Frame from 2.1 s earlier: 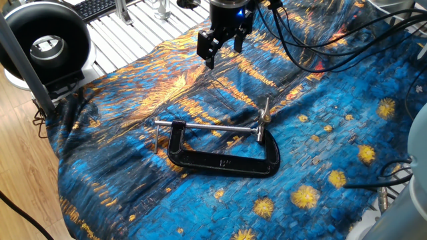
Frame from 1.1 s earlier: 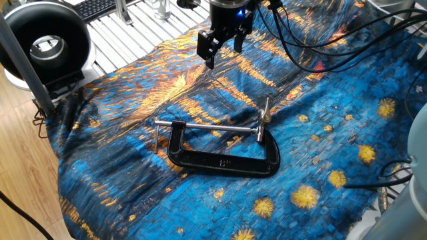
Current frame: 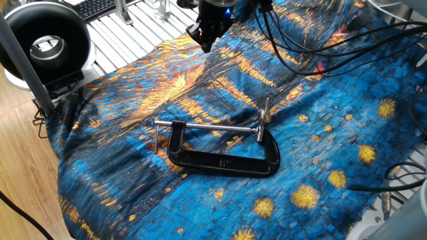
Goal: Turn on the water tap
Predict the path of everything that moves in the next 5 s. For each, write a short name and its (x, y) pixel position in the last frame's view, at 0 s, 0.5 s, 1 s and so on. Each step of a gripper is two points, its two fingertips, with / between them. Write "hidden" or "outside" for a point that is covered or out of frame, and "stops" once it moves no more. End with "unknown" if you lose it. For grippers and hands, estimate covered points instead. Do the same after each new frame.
gripper: (205, 51)/(206, 51) (204, 50)/(204, 50) (204, 50)/(204, 50) (205, 50)/(205, 50) (208, 51)/(208, 51) (221, 61)/(222, 60) (237, 70)/(237, 70) (240, 73)/(240, 72) (234, 68)/(234, 67) (222, 67)/(222, 67) (218, 67)/(218, 67)

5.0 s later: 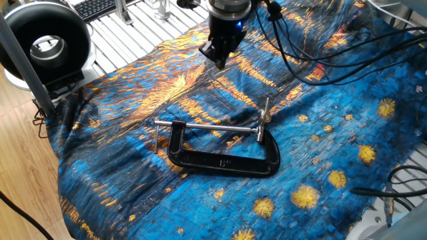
gripper: (219, 68)/(220, 68) (212, 64)/(213, 64) (197, 60)/(197, 60) (194, 60)/(194, 60) (197, 56)/(197, 56) (227, 53)/(227, 53) (254, 59)/(254, 59) (271, 67)/(271, 67) (291, 77)/(291, 76) (294, 82)/(294, 82) (297, 82)/(297, 82)

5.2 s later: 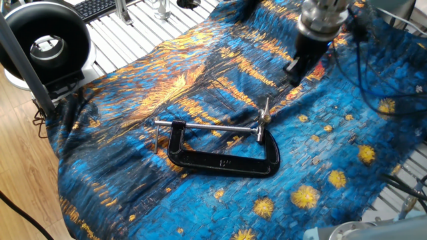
gripper: (293, 85)/(293, 85) (283, 95)/(283, 95) (279, 101)/(279, 100) (275, 103)/(275, 103) (271, 104)/(271, 103) (266, 105)/(266, 105) (259, 106)/(259, 106) (255, 107)/(255, 107) (252, 108)/(253, 108) (249, 109)/(249, 109) (247, 112)/(247, 112)

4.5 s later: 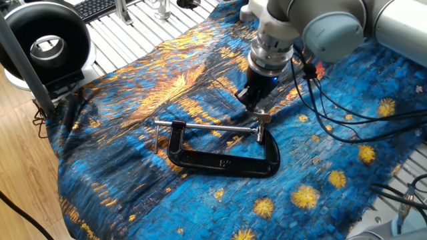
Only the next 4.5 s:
gripper: (249, 109)/(249, 109) (247, 112)/(247, 112) (247, 114)/(248, 114) (252, 106)/(253, 106) (263, 91)/(263, 91) (264, 81)/(264, 81) (263, 80)/(263, 79) (261, 77)/(262, 77) (256, 75)/(257, 75) (258, 70)/(258, 70)

